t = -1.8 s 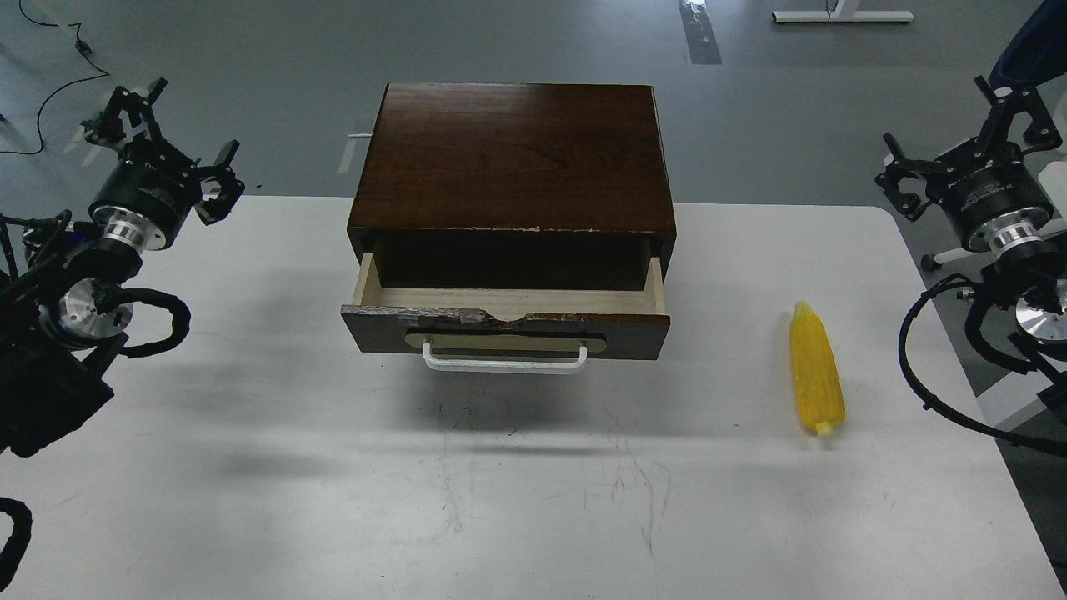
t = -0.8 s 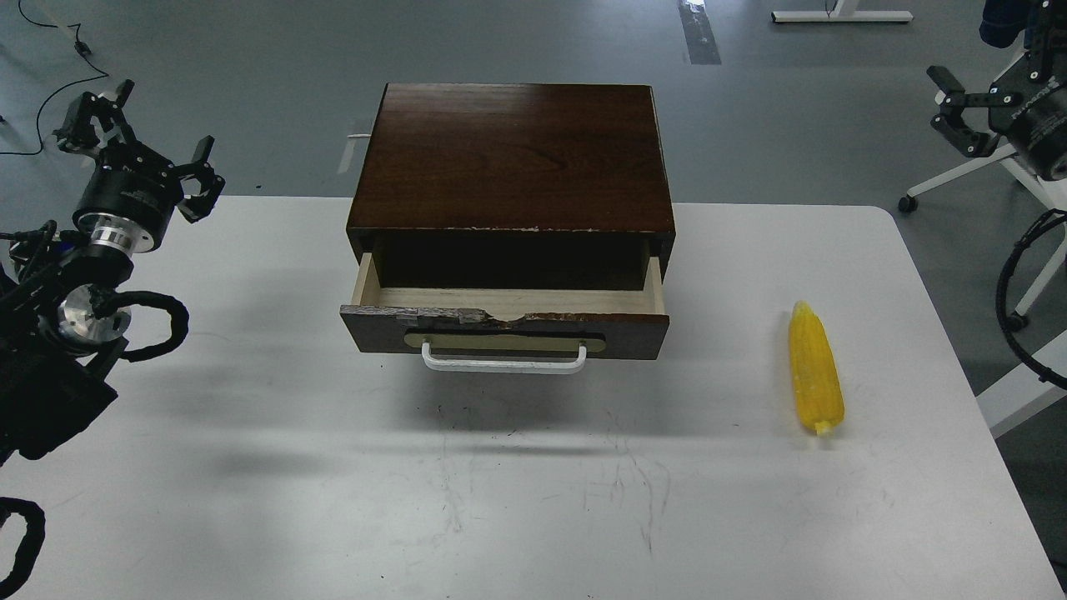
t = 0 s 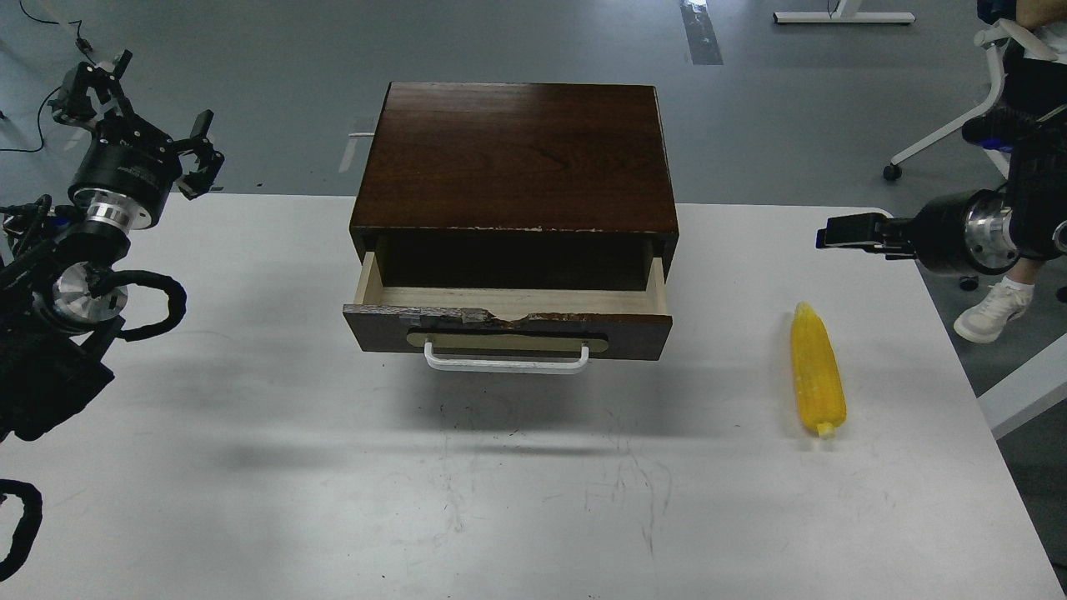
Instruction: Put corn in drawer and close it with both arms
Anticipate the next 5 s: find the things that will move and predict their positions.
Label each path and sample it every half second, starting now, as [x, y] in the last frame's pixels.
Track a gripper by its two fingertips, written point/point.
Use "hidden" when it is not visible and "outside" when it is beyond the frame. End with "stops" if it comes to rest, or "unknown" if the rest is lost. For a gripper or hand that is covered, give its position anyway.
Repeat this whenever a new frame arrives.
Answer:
yellow corn cob: [817, 368] [817, 368] [818, 371] [855, 233] [750, 217] [617, 229] [486, 243] [493, 269] [507, 280] [506, 288] [504, 294]
robot's left gripper: [114, 54]/[194, 107] [112, 47]/[192, 101] [111, 52]/[191, 105] [102, 48]/[184, 102] [98, 44]/[179, 99] [91, 40]/[173, 95] [74, 39]/[158, 95] [73, 44]/[157, 99] [74, 35]/[158, 91] outside/[148, 60] outside/[268, 41]
robot's right gripper: [819, 241]/[884, 253] [791, 338]/[847, 339] [802, 366]/[812, 366] [852, 231]/[852, 231] [709, 21]/[709, 21] [539, 151]/[539, 151] [498, 255]/[498, 255] [503, 295]/[504, 256] [514, 311]/[516, 247] [439, 205]/[473, 125] outside

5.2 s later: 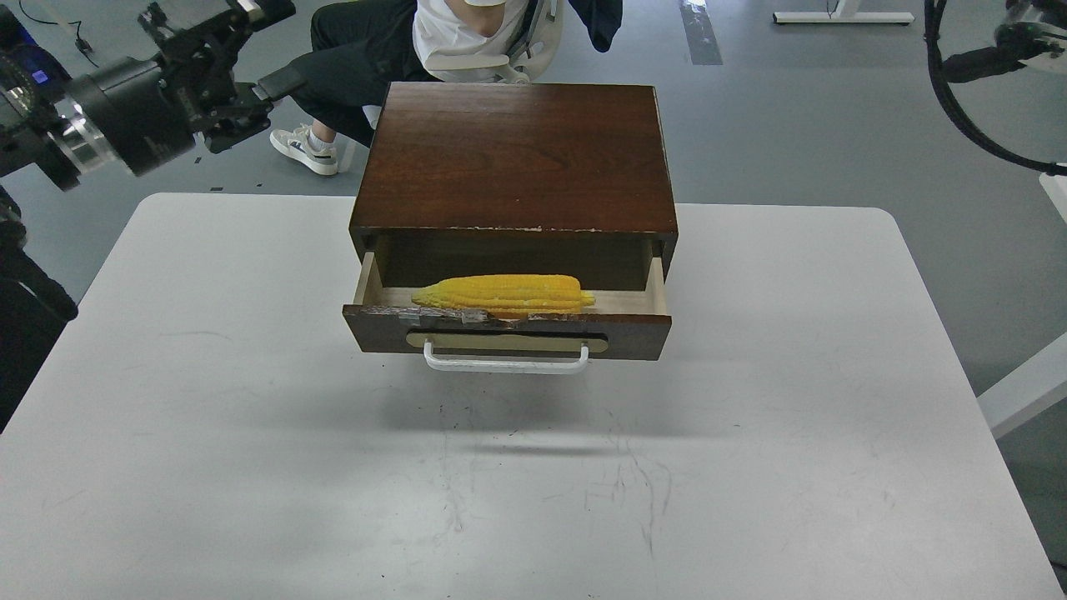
yellow corn cob: [504, 295] [504, 295] [504, 295] [504, 295] [504, 295] [504, 290] [504, 281] [504, 273] [504, 260] hidden hidden
wooden drawer with white handle: [507, 312] [507, 312] [507, 312] [507, 312] [507, 312] [509, 305] [509, 295] [509, 287] [509, 275] [510, 263] [510, 260]
robot's left gripper: [318, 24]/[323, 81] [471, 294]/[471, 294] [491, 414]/[491, 414] [481, 406]/[481, 406] [470, 389]/[470, 389] [465, 371]/[465, 371] [459, 355]/[459, 355] [455, 340]/[455, 340] [456, 321]/[456, 321] [462, 306]/[462, 306] [458, 294]/[458, 294]
robot's right gripper: outside outside/[902, 6] [994, 29]/[904, 95] [999, 43]/[910, 105] stops

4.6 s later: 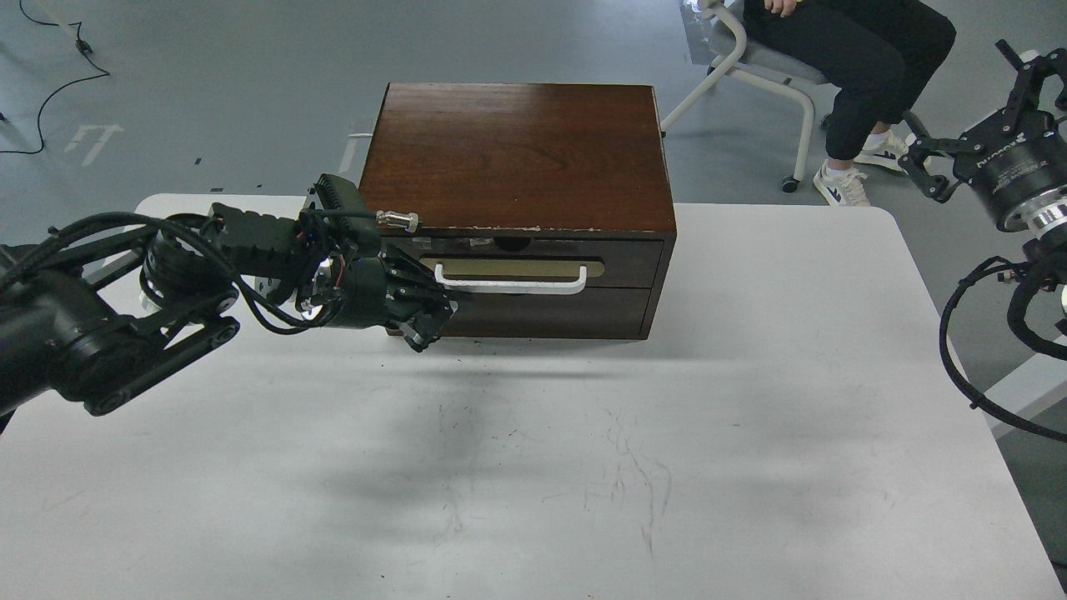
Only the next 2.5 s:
robot's left gripper: [461, 299]/[461, 299] [457, 297]/[457, 297] [446, 309]/[446, 309] [393, 196]/[393, 196] outside/[253, 13] [141, 6]/[209, 73]
robot's right gripper: [1003, 47]/[914, 110] [1004, 46]/[915, 109] [1005, 47]/[916, 110] [1012, 40]/[921, 104] outside/[949, 40] [1026, 21]/[926, 70]

